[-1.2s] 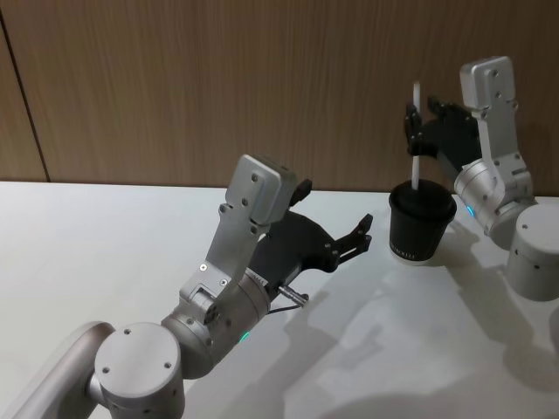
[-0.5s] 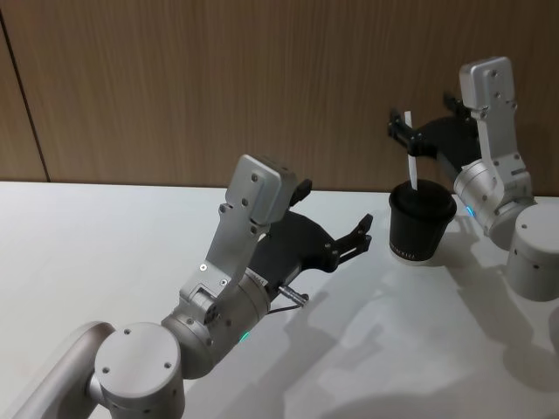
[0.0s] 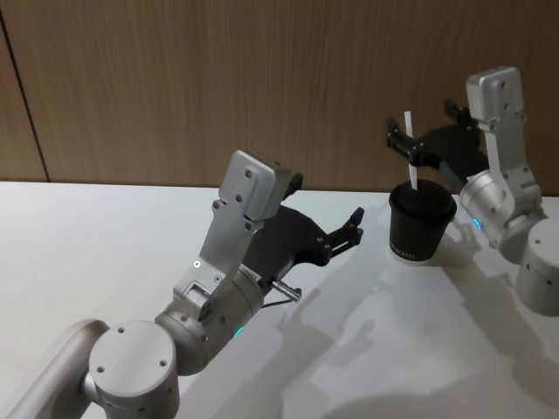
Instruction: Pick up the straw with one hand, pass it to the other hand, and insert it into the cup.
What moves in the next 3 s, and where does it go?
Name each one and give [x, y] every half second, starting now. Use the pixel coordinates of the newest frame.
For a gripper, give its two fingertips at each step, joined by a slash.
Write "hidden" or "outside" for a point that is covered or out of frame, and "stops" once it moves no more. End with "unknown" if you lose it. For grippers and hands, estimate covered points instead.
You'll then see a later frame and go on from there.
robot's left gripper: [300, 177]/[358, 212] [286, 163]/[345, 197] [281, 164]/[337, 196] [275, 164]/[329, 196] stops
robot's right gripper: [393, 121]/[447, 102] [394, 135]/[448, 114] [382, 152]/[435, 129] [360, 169]/[411, 143] [349, 174]/[399, 148] [346, 176]/[395, 149] [344, 176]/[394, 150]

